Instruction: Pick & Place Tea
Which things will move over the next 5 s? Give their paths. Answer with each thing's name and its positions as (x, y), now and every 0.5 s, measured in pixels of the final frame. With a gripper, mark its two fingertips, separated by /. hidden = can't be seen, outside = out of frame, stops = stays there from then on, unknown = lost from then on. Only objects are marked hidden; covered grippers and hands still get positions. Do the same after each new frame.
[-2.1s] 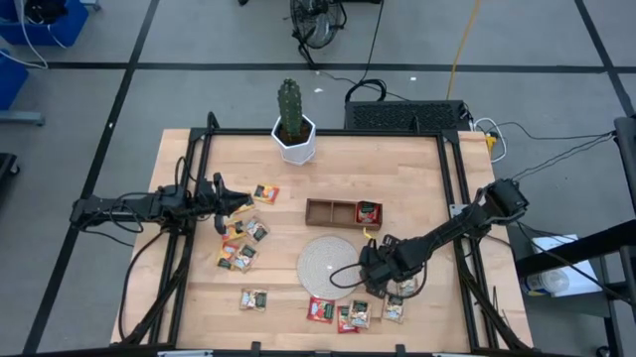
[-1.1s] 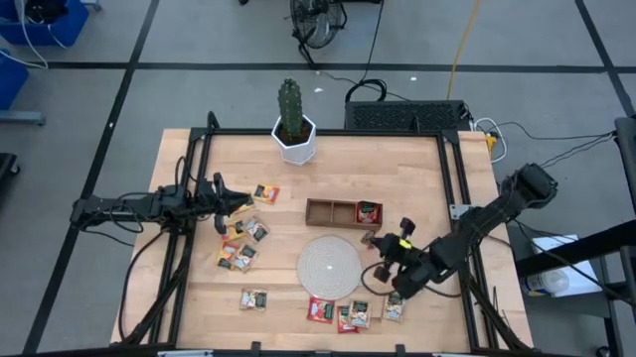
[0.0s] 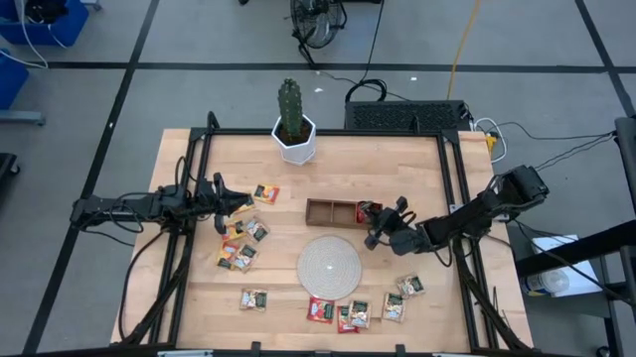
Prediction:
red tea packet: (365, 208) (343, 233) (332, 245) (329, 247) (327, 246) (328, 245) (327, 245) (329, 242) (333, 237) (348, 223) (363, 212)
robot's right gripper: (364, 208)/(364, 208) (362, 211)/(365, 206) (351, 225)/(354, 218) (334, 257)/(334, 241) (331, 254)/(332, 240) (332, 248)/(332, 247) (331, 253)/(330, 244) (331, 253)/(332, 239) (333, 248)/(333, 246) (359, 218)/(360, 216) (360, 214)/(362, 212)

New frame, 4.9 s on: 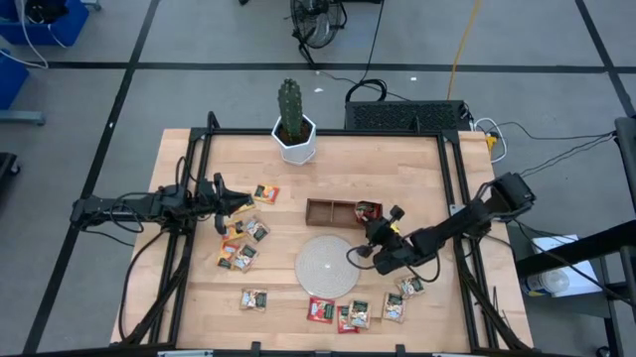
robot's right gripper: (360, 215)/(362, 213) (360, 215)/(362, 213) (361, 214)/(363, 211) (359, 216)/(363, 211) (358, 217)/(362, 211) (360, 216)/(364, 209) (361, 216)/(364, 210) (359, 218)/(363, 212) (356, 216)/(361, 205) (349, 198)/(349, 187) (350, 205)/(349, 196)

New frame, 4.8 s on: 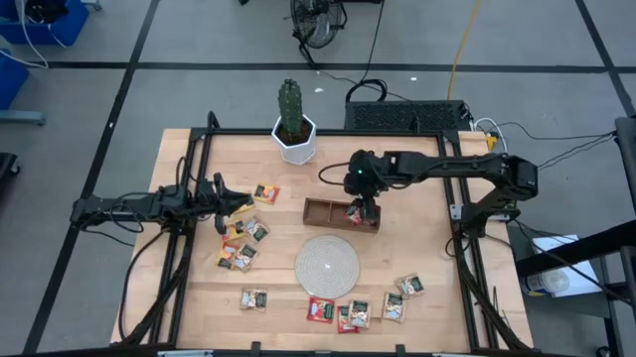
robot's right gripper: (349, 204)/(348, 194) (352, 209)/(351, 199) (352, 206)/(352, 202) (355, 204)/(355, 204) (360, 204)/(360, 204) (361, 204)/(361, 204) (362, 209)/(362, 207) (370, 207)/(370, 207) (374, 213)/(374, 213) (373, 204)/(373, 204) (371, 209)/(373, 204)

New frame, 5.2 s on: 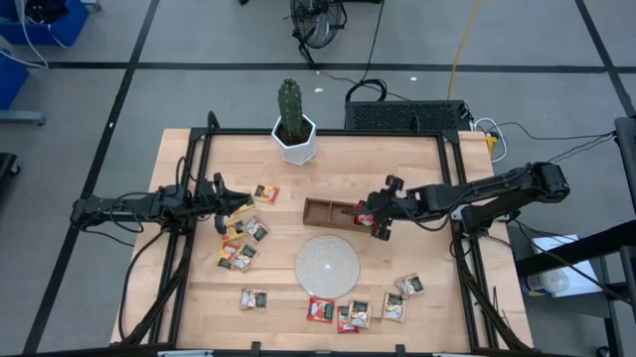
robot's right gripper: (367, 210)/(370, 202) (362, 225)/(362, 225) (360, 226)/(360, 226) (362, 217)/(362, 217) (369, 223)/(369, 223) (368, 223)/(368, 223) (366, 219)/(366, 219) (352, 237)/(352, 237) (342, 271)/(340, 261) (351, 314)/(343, 300) (346, 333)/(338, 319)

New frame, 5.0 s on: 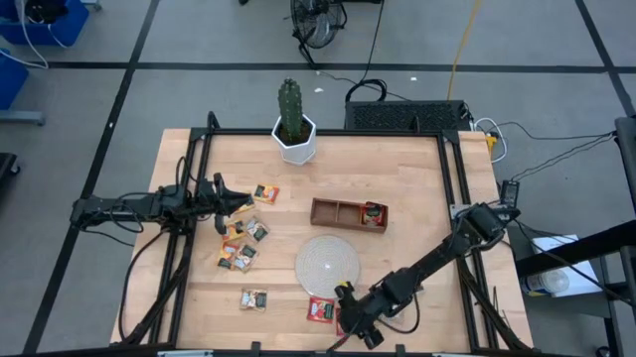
red tea packet: (346, 321) hidden hidden hidden (360, 258) (363, 244) (367, 227) (370, 218) stops
robot's right gripper: (346, 333)/(338, 319) (351, 324)/(344, 310) (357, 320)/(353, 310) (354, 317)/(354, 317) (355, 272)/(355, 272) (364, 219)/(364, 219) (367, 213)/(367, 213) (366, 217)/(366, 211) (363, 222)/(362, 215) (366, 219)/(366, 216) (366, 225)/(366, 225)

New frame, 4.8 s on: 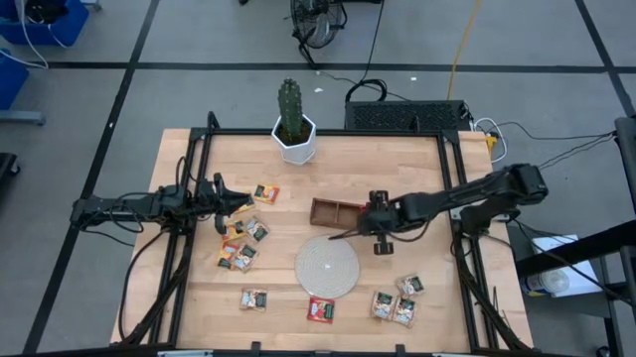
robot's right gripper: (367, 224)/(367, 224) (367, 224)/(367, 224) (371, 223)/(371, 223) (371, 222)/(371, 222) (369, 228)/(369, 228) (365, 227)/(365, 227) (363, 227)/(363, 227) (390, 224)/(390, 224) (384, 224)/(384, 224) (377, 224)/(377, 224) (382, 206)/(382, 206)

